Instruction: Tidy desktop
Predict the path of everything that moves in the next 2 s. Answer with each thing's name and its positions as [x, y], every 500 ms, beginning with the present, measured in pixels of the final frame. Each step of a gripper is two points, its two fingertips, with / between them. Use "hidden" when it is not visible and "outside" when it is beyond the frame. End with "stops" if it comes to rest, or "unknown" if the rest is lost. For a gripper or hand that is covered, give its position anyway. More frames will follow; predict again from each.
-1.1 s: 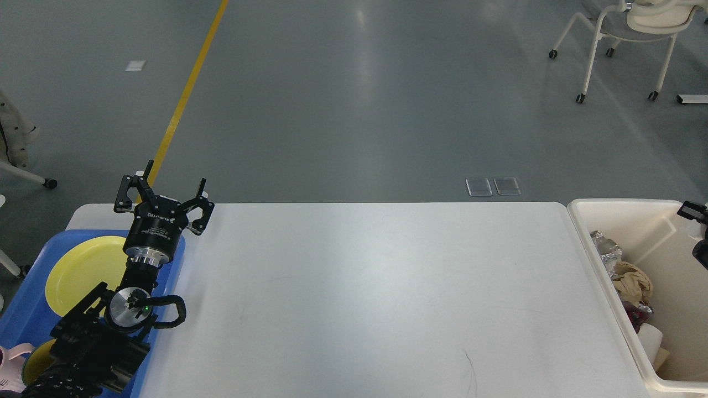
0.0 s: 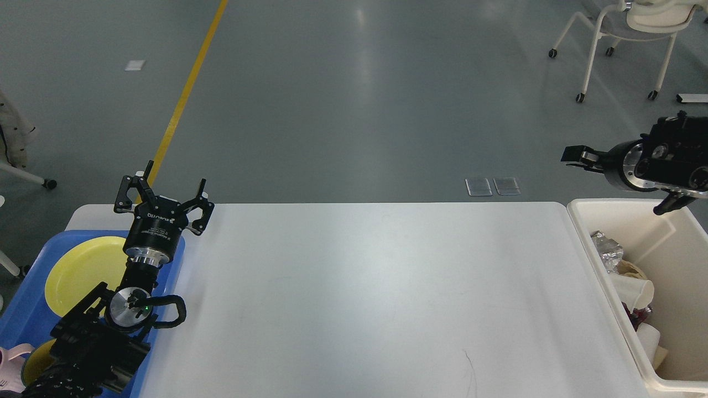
robot's right gripper: [578, 157]/[626, 172] [500, 203]/[552, 205] [490, 127]/[512, 165] [514, 139]/[493, 179] [539, 115]/[503, 146]

